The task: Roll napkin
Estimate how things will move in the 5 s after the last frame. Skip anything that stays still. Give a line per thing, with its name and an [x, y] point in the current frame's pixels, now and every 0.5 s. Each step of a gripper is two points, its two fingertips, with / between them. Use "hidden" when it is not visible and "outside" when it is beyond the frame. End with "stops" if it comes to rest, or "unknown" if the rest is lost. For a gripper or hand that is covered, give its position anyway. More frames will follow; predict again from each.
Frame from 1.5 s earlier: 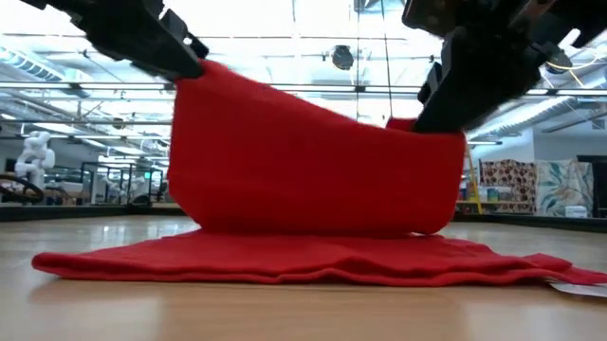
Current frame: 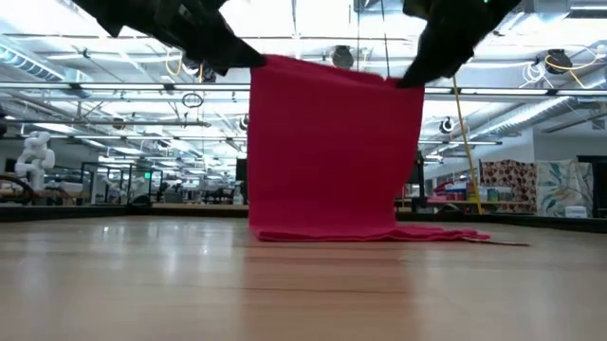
red cloth napkin: [336, 159] [337, 168] [339, 177] [350, 187] [362, 187] [362, 181] [367, 182] [371, 184] [402, 205] [420, 217] [419, 216]
robot's left gripper: [264, 62]/[264, 62] [277, 92]/[277, 92] [272, 85]/[272, 85] [282, 120]/[281, 119] [285, 131]/[284, 130] [280, 83]/[279, 82] [278, 103]/[276, 102] [278, 111]/[277, 110] [275, 111]/[266, 104] [300, 101]/[288, 89] [394, 147]/[397, 136]
robot's right gripper: [397, 93]/[397, 93] [399, 140]/[399, 140] [408, 141]/[408, 141] [429, 150]/[428, 150] [439, 150]/[439, 150] [447, 146]/[447, 147] [456, 146]/[455, 146] [457, 146]/[456, 147] [469, 153]/[469, 153] [460, 149]/[460, 149] [457, 147]/[457, 148]

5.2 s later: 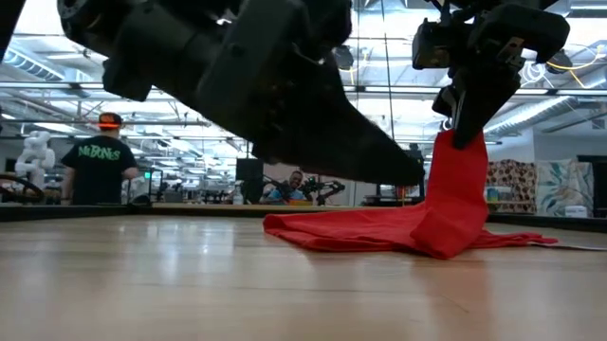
red cloth napkin: [418, 216] [417, 216] [415, 216] [401, 209] [379, 199] [384, 196] [400, 198] [405, 198] [407, 198] [400, 195] [382, 185]
robot's left gripper: [409, 181]/[420, 179] [410, 234]/[426, 244] [426, 232]/[427, 232] [368, 164]/[368, 164] [283, 90]/[283, 90] [277, 197]/[282, 202] [308, 175]/[314, 172] [329, 207]/[346, 197] [339, 214]/[346, 211] [345, 195]/[346, 195] [315, 80]/[315, 79]
robot's right gripper: [457, 147]/[456, 148] [451, 148]/[451, 148] [450, 147]/[449, 147] [442, 145]/[441, 145] [381, 106]/[381, 106] [388, 101]/[388, 101] [421, 107]/[421, 107] [421, 107]/[421, 107] [420, 107]/[420, 107] [420, 107]/[420, 107] [408, 99]/[408, 99]

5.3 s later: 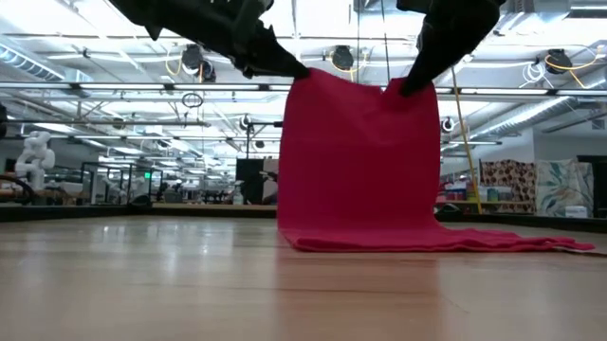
red cloth napkin: [365, 173] [373, 174] [379, 175] [379, 176] [379, 177] [380, 177] [381, 180] [382, 176] [386, 177] [407, 189] [438, 210]
robot's left gripper: [307, 71]/[307, 71] [303, 67]/[303, 67] [307, 82]/[307, 82] [303, 99]/[303, 99] [307, 87]/[307, 87] [300, 92]/[299, 92] [299, 104]/[299, 104] [299, 92]/[299, 91] [303, 84]/[303, 83] [303, 90]/[303, 88] [309, 115]/[307, 109]
robot's right gripper: [403, 92]/[403, 93] [423, 101]/[422, 101] [434, 96]/[433, 97] [434, 113]/[433, 113] [446, 112]/[446, 112] [448, 112]/[448, 113] [451, 112]/[450, 113] [459, 109]/[458, 110] [472, 126]/[471, 126] stops

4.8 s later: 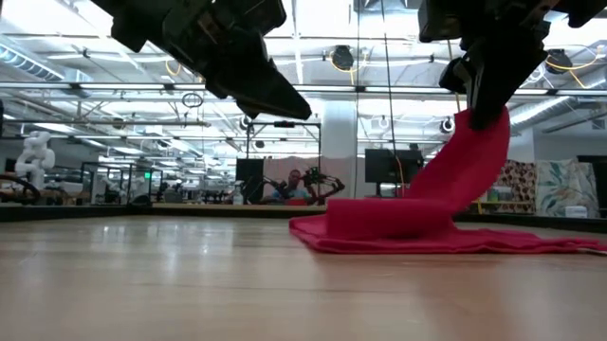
red cloth napkin: [436, 210] [440, 210] [450, 210] [467, 232] [467, 232] [467, 232] [440, 213] [406, 222] [392, 226] stops
robot's left gripper: [308, 115]/[306, 110] [312, 151]/[310, 141] [323, 195]/[323, 191] [331, 180]/[332, 172] [336, 176]/[349, 160] [349, 227]/[365, 216] [372, 145]/[372, 144] [318, 154]/[318, 154] [275, 198]/[270, 200] [237, 216]/[222, 222] [246, 180]/[236, 183]
robot's right gripper: [477, 128]/[476, 129] [473, 126]/[472, 127] [497, 118]/[494, 120] [575, 109]/[548, 126] [531, 62]/[515, 78] [498, 25]/[487, 44] [490, 107]/[483, 111] [524, 138]/[515, 146] [547, 186]/[540, 194] [522, 192]/[516, 210] [501, 203]/[500, 212]

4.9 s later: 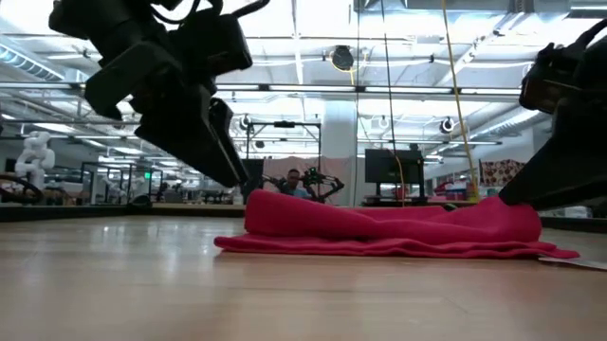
red cloth napkin: [391, 228] [401, 227] [400, 228] [399, 228] [408, 224] [418, 218] [425, 207] [422, 211] stops
robot's left gripper: [245, 181]/[234, 184] [257, 169]/[252, 173] [272, 157]/[269, 158] [276, 153]/[273, 153] [276, 153]/[272, 153] [269, 154]/[271, 164] [273, 172]/[267, 172] [235, 233]/[206, 232] [274, 184]/[258, 184] [274, 221]/[263, 223] [272, 239]/[265, 241]
robot's right gripper: [505, 201]/[503, 213] [509, 194]/[507, 197] [564, 162]/[566, 211] [519, 182]/[529, 225] [510, 209]/[513, 226] [517, 211]/[517, 212] [510, 156]/[509, 156] [489, 151]/[488, 151] [517, 163]/[516, 163] [520, 167]/[519, 168] [521, 169]/[520, 169]

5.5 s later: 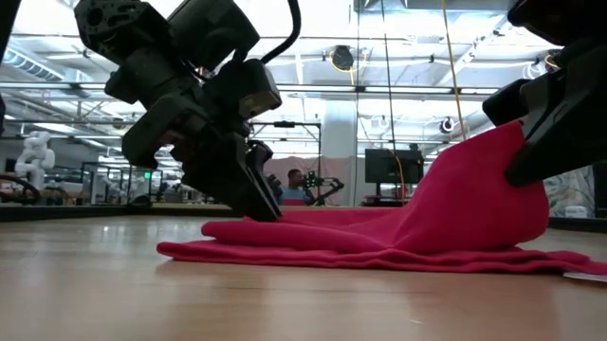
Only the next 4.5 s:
red cloth napkin: [412, 221] [412, 221] [397, 216] [374, 203] [363, 196] [366, 197] [370, 200] stops
robot's left gripper: [277, 221]/[271, 223] [278, 220]/[273, 221] [260, 217]/[260, 217] [224, 128]/[223, 128] [186, 150]/[176, 146] [138, 181]/[95, 172] [120, 216]/[50, 230] [115, 219]/[105, 221] [115, 234]/[60, 244] [140, 224]/[116, 232]
robot's right gripper: [510, 180]/[509, 180] [511, 180]/[510, 180] [509, 173]/[508, 173] [506, 162]/[505, 162] [530, 140]/[528, 140] [531, 140]/[530, 140] [529, 140]/[527, 141] [524, 141]/[522, 142] stops

